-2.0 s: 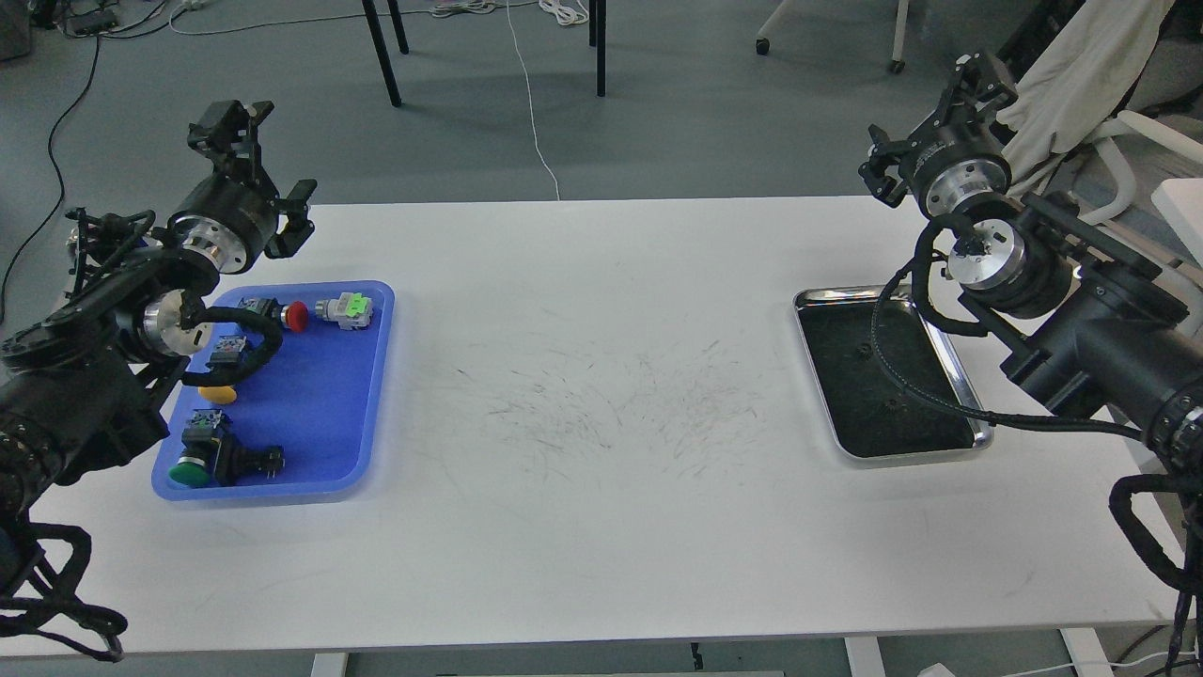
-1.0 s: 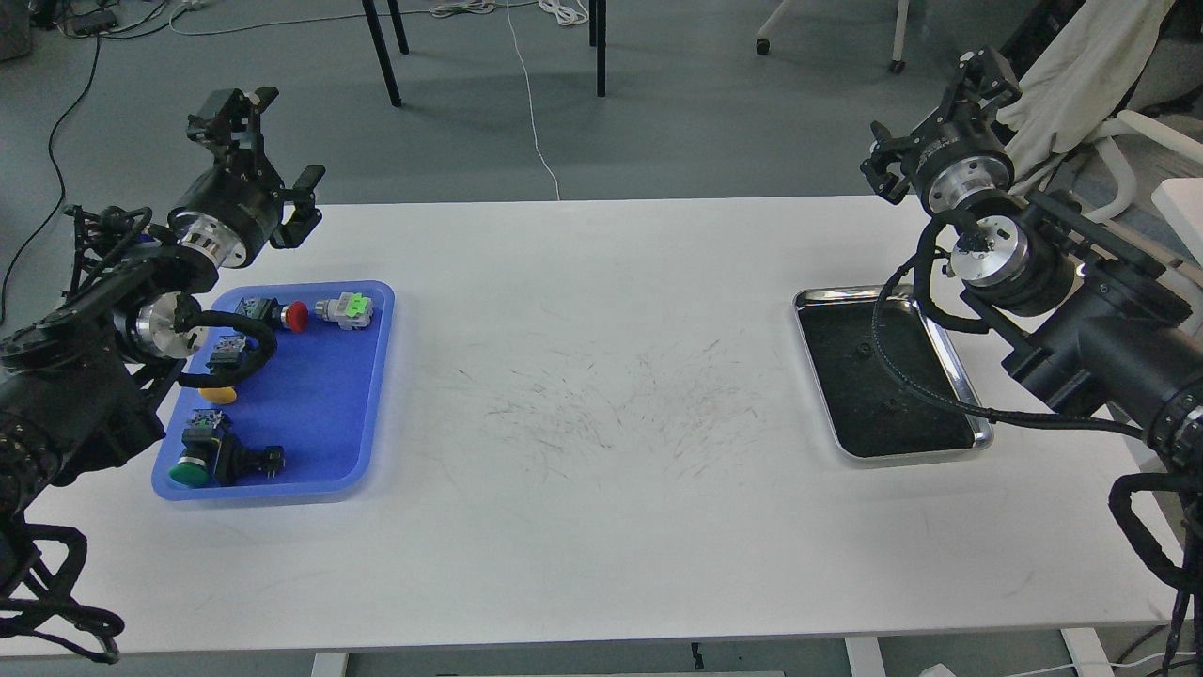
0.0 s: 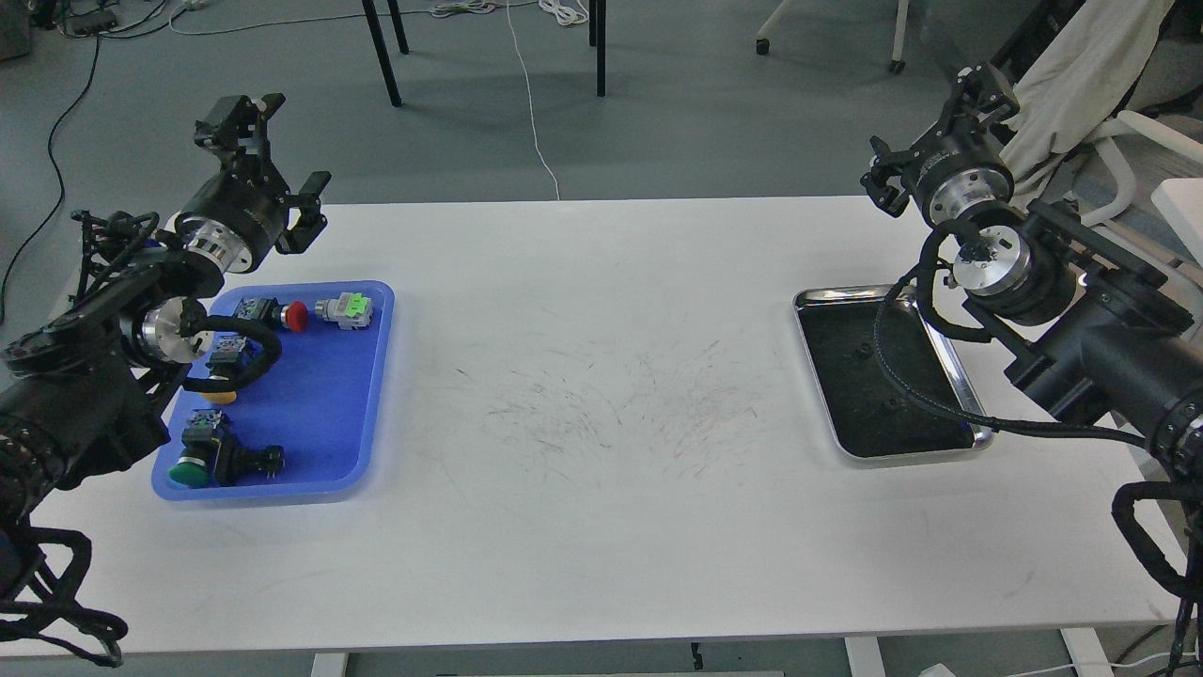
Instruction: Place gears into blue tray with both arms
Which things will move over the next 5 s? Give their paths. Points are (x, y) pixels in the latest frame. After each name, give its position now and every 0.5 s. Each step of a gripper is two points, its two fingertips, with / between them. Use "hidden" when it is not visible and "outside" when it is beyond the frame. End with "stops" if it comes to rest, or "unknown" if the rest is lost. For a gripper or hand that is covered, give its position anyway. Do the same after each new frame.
robot's right gripper: (952, 71)/(885, 136) (941, 79)/(878, 146) (965, 98)/(930, 178) (929, 134)/(941, 210) (846, 176)/(908, 205) (820, 250)/(885, 249) (837, 335)/(891, 310) (859, 351)/(908, 324) (846, 356)/(884, 333) (863, 357)/(896, 338) (860, 358)/(878, 347)

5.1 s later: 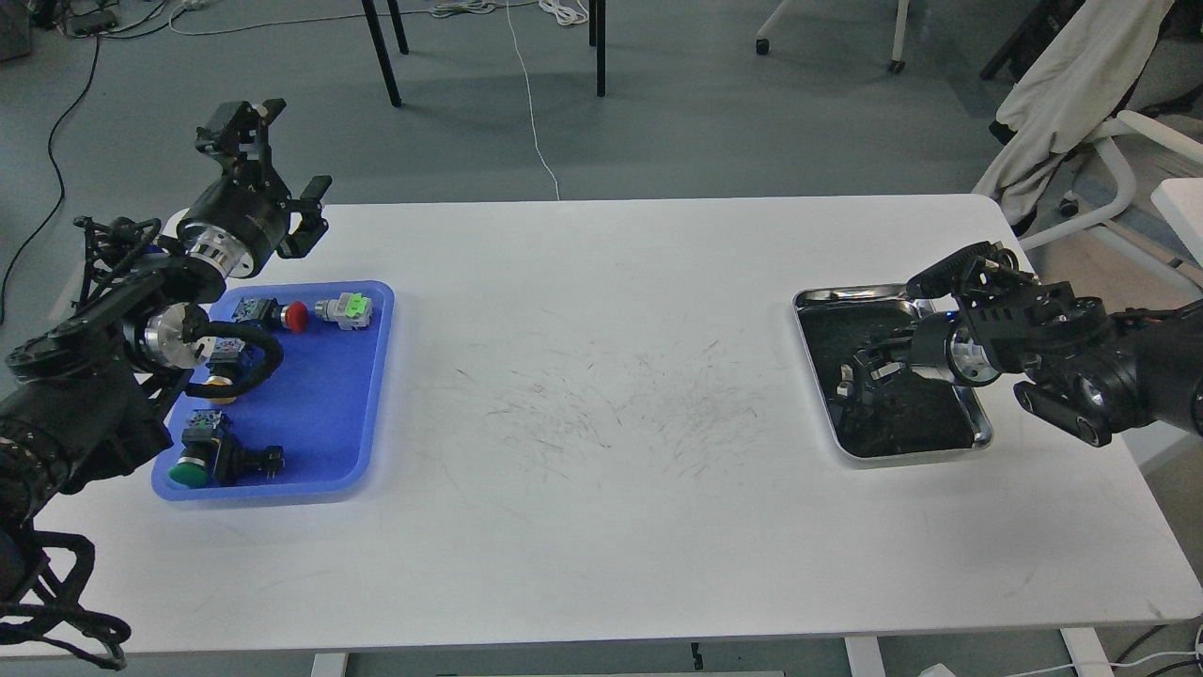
small black gear: (863, 350) (863, 350) (808, 323) (705, 284) (602, 245) (557, 330) (564, 392) (579, 410) stops
robot's left gripper: (281, 107)/(326, 176) (282, 107)/(328, 176) (281, 111)/(326, 179) (260, 110)/(306, 179) (227, 108)/(275, 178) (210, 103)/(260, 174) (182, 96)/(235, 168) (155, 97)/(211, 170) (148, 102)/(203, 175) (139, 103)/(195, 176) (229, 113)/(265, 188)
robot's right gripper: (860, 359)/(878, 349) (871, 359)/(872, 358) (851, 312)/(851, 312) (673, 218)/(673, 217) (595, 233)/(596, 232) (566, 332)/(567, 331) (572, 399)/(573, 398) (589, 419)/(590, 418) (585, 434)/(603, 396) (567, 383)/(602, 335) (591, 131)/(647, 121)

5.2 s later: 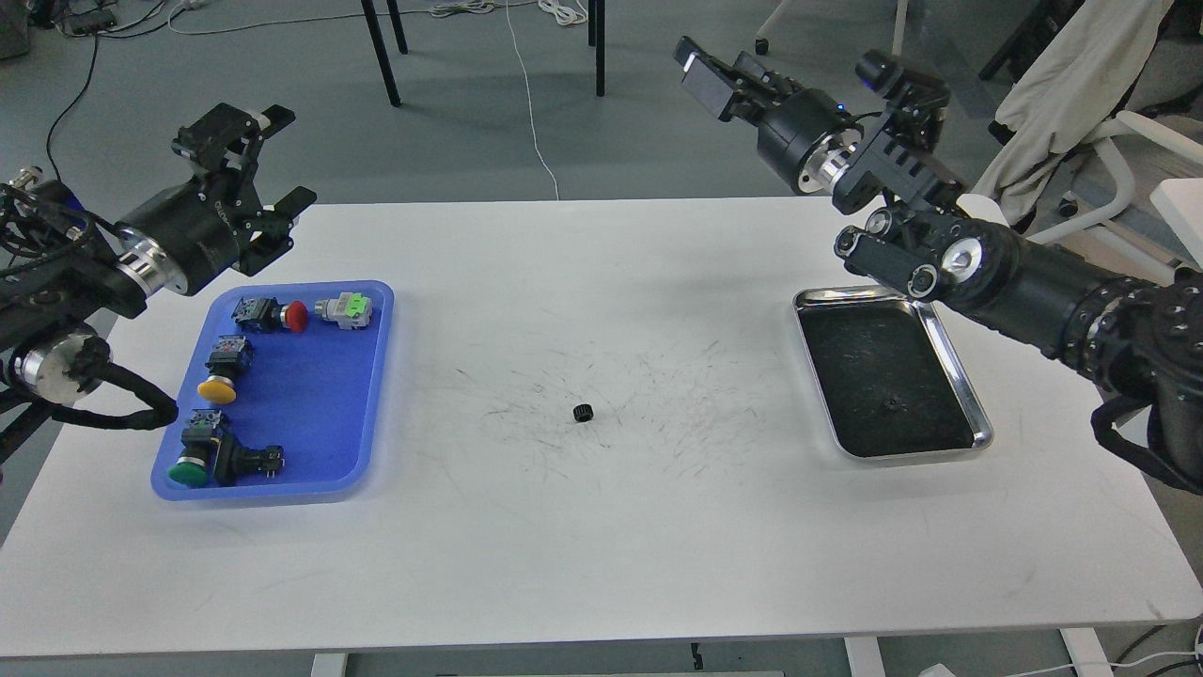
small black gear: (583, 412) (583, 412) (583, 412) (583, 412) hidden hidden hidden hidden (583, 412) (581, 410) (508, 361)
robot's left gripper: (286, 113)/(309, 188) (438, 250)/(414, 293) (502, 312)/(467, 333) (571, 373)/(530, 358) (621, 429)/(584, 377) (632, 406)/(598, 350) (628, 417)/(591, 364) (608, 443)/(581, 398) (594, 431)/(580, 408) (596, 424)/(593, 418) (543, 381)/(540, 378)
robot's right gripper: (684, 53)/(737, 66) outside/(967, 28) outside/(1029, 50) (1106, 8)/(1084, 87) (1142, 28)/(1117, 107) (1140, 36)/(1117, 115) (1192, 68)/(1139, 145) (1192, 67)/(1139, 144) (1185, 75)/(1134, 151) (1178, 80)/(1128, 155) (1161, 84)/(1114, 158)

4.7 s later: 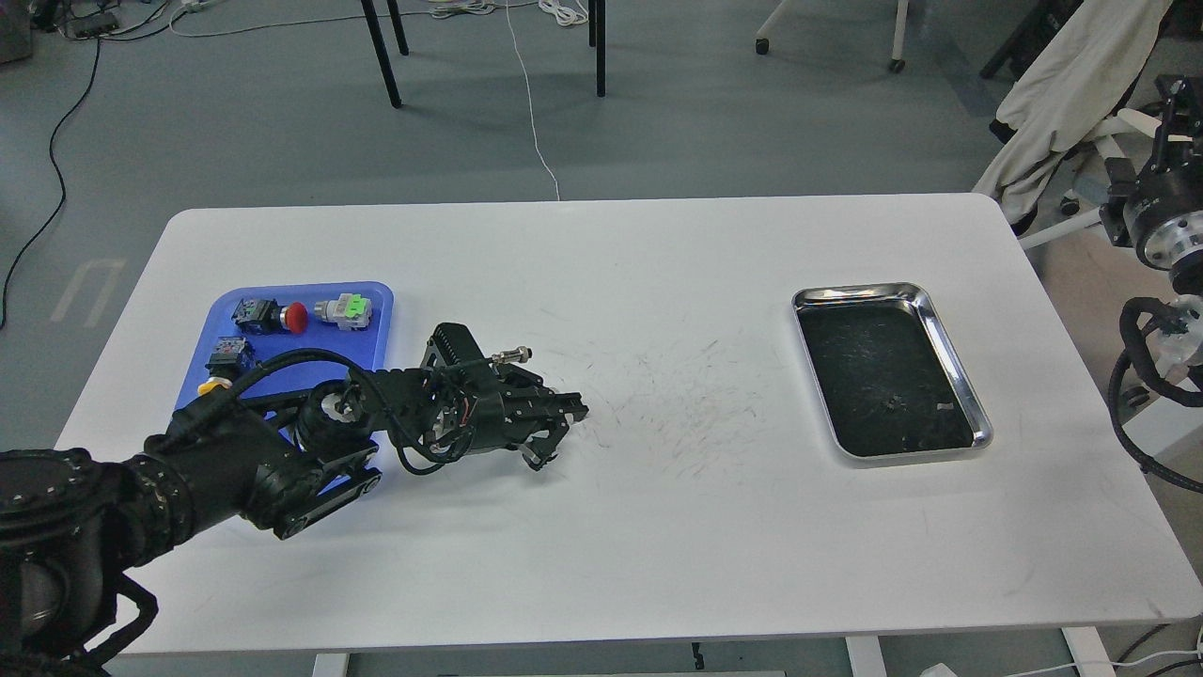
small black gear: (579, 408) (447, 337) (338, 346) (294, 349) stops
robot's left gripper: (585, 413)/(582, 408) (445, 326)/(442, 323) (312, 353)/(308, 350) (306, 353)/(298, 347) (310, 349)/(287, 332) (298, 312)/(260, 297) (250, 208)/(212, 223) (174, 70)/(167, 116) (202, 62)/(218, 118) (271, 88)/(288, 143) (284, 92)/(301, 148)
robot's right gripper: (1172, 81)/(1123, 156) (1146, 83)/(1100, 157) (1139, 78)/(1096, 152) (1134, 82)/(1093, 156) (1126, 83)/(1087, 157) (1115, 83)/(1079, 157) (1101, 65)/(1065, 140) (1104, 41)/(1071, 119) (1104, 57)/(1086, 133) (1010, 170)/(1042, 218) (961, 247)/(1020, 255)

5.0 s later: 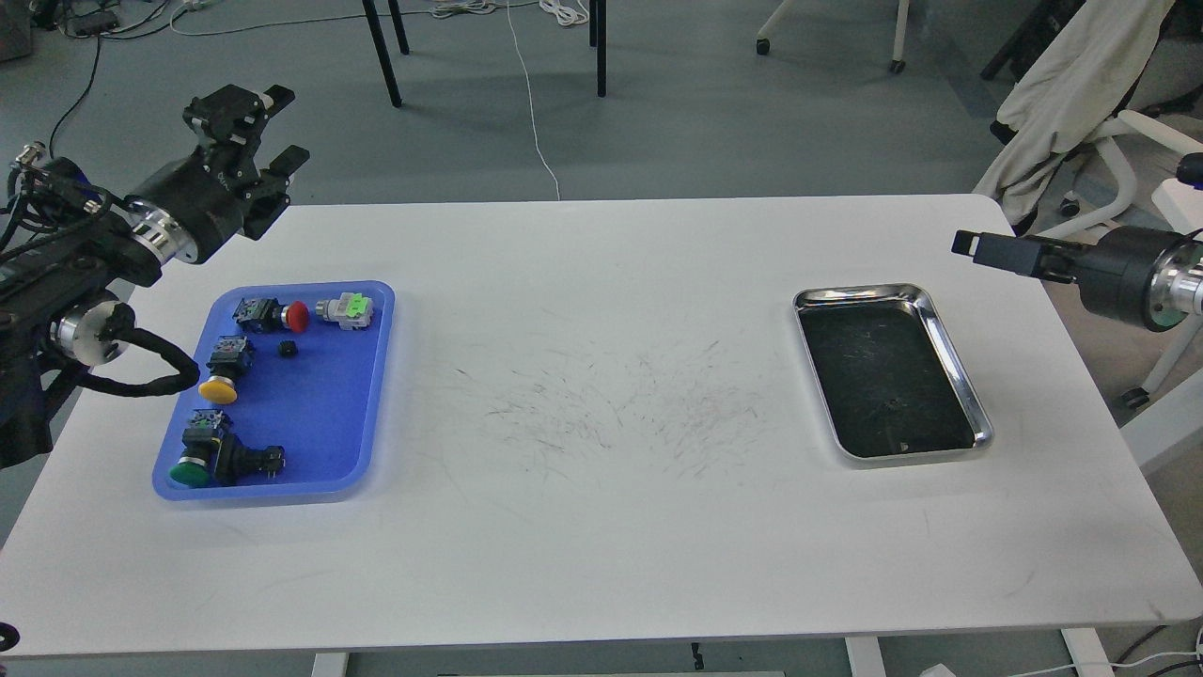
small black gear: (891, 401) (891, 401) (891, 401) (891, 401) (891, 401) (891, 401) (891, 401) (885, 404) (882, 399) (834, 303) (666, 251)
robot's left gripper: (284, 92)/(302, 148) (267, 91)/(289, 156) (238, 101)/(269, 170) (223, 100)/(257, 169) (218, 102)/(252, 170) (214, 104)/(248, 173) (212, 104)/(246, 173) (210, 105)/(244, 173) (210, 108)/(244, 176) (205, 108)/(239, 177) (168, 97)/(205, 167)
robot's right gripper: (962, 245)/(1021, 254) (936, 289)/(996, 287) (915, 363)/(965, 327) (901, 403)/(942, 364) (878, 419)/(913, 381) (877, 428)/(903, 401) (882, 426)/(903, 403) (887, 419)/(897, 408) (890, 404)/(891, 404) (845, 310)/(845, 309) (669, 253)/(670, 252)

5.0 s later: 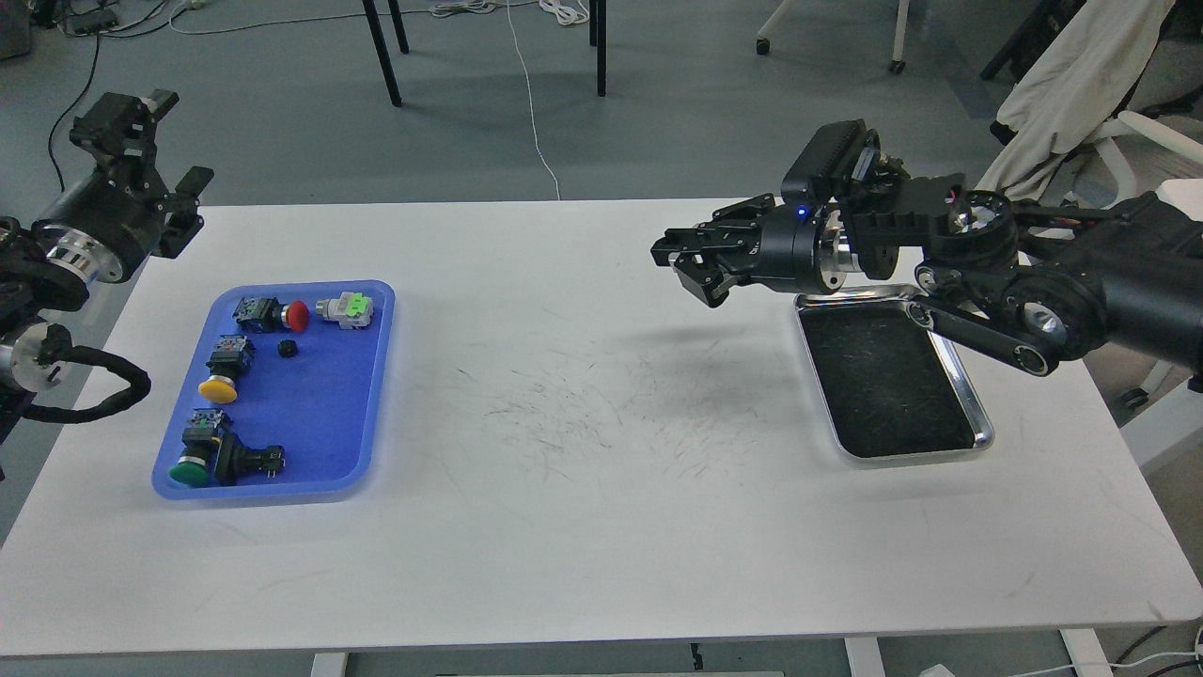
small black gear: (662, 250) (577, 318) (562, 359) (554, 384) (576, 388) (580, 392) (561, 386) (542, 379) (535, 404) (519, 423) (491, 406)
robot's left gripper: (166, 96)/(204, 166) (181, 82)/(229, 155) (192, 73)/(242, 146) (182, 67)/(233, 141) (160, 55)/(215, 131) (151, 54)/(207, 130) (127, 39)/(188, 118) (114, 35)/(175, 114) (116, 36)/(177, 115) (103, 32)/(166, 112) (101, 33)/(164, 114)
robot's right gripper: (667, 254)/(667, 253) (586, 317)/(586, 316) (566, 370)/(567, 369) (557, 385)/(557, 384) (579, 389)/(580, 388) (589, 396)/(590, 395) (561, 407)/(562, 406) (541, 373)/(542, 372) (550, 410)/(553, 405) (546, 427)/(563, 394) (539, 383)/(574, 337)

